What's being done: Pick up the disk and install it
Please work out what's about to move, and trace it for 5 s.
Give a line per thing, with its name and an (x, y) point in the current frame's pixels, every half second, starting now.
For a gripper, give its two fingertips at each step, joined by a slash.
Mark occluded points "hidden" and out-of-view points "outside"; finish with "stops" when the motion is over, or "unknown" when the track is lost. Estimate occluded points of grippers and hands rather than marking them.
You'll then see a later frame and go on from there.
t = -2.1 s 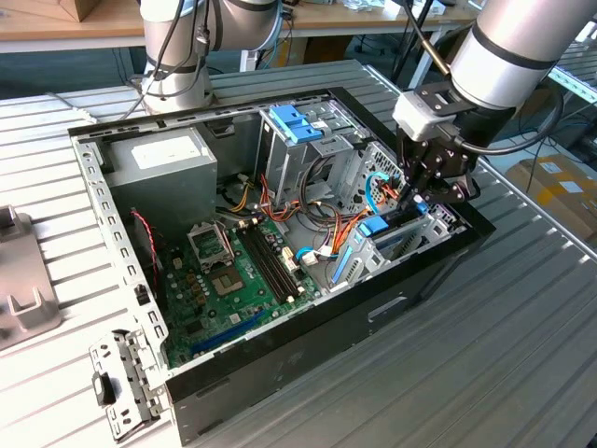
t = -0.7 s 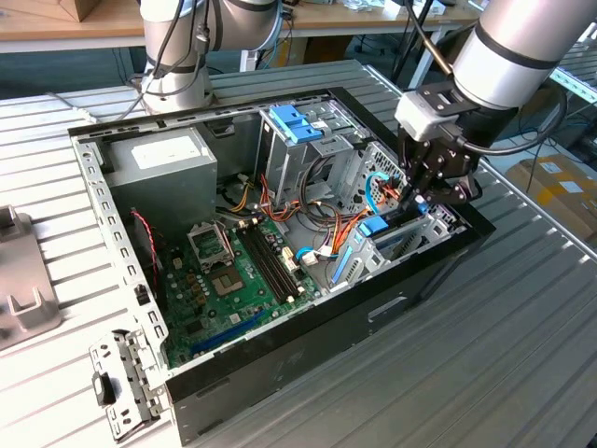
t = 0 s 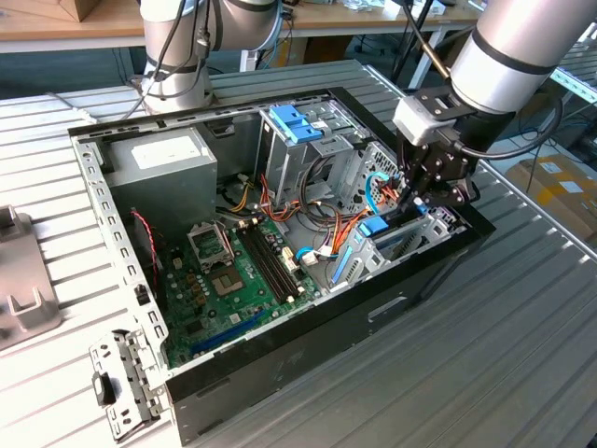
gripper: (407, 202)/(410, 206) (407, 204)/(410, 207) (406, 204)/(410, 208) (404, 199)/(413, 211) (407, 195)/(416, 207) (410, 189)/(419, 201) (413, 190)/(417, 195) (414, 192)/(414, 192) (414, 192)/(415, 192) stops

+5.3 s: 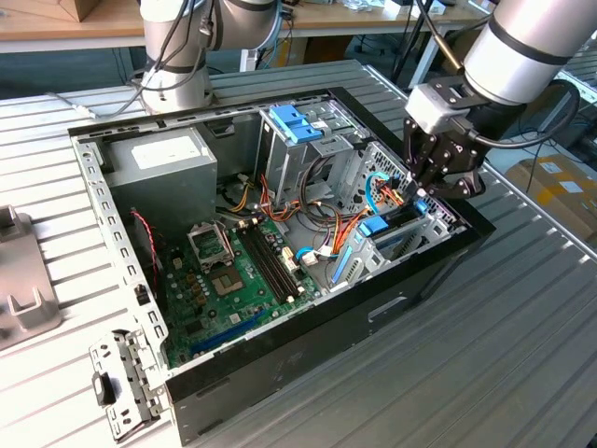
gripper: (412, 198)/(413, 198) (411, 200)/(412, 201) (411, 202)/(411, 202) (432, 183)/(433, 184) (432, 183)/(433, 184) (432, 183)/(433, 184) (432, 183)/(433, 185) (426, 174)/(440, 192) stops

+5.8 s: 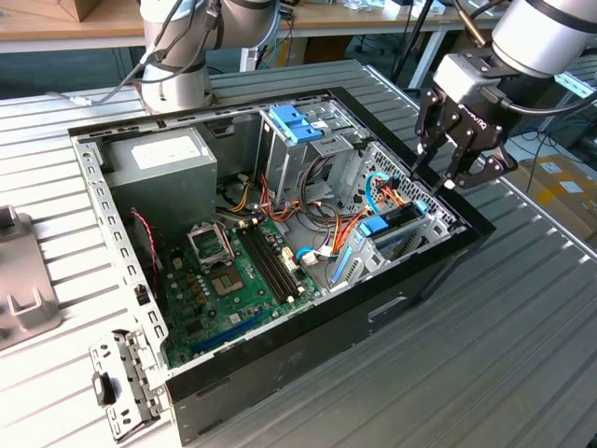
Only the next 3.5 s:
gripper: (421, 169)/(438, 190) (416, 170)/(433, 192) (412, 170)/(429, 192) (410, 170)/(427, 192) (407, 171)/(424, 193) (403, 172)/(420, 194) (400, 173)/(417, 195) (398, 173)/(415, 196)

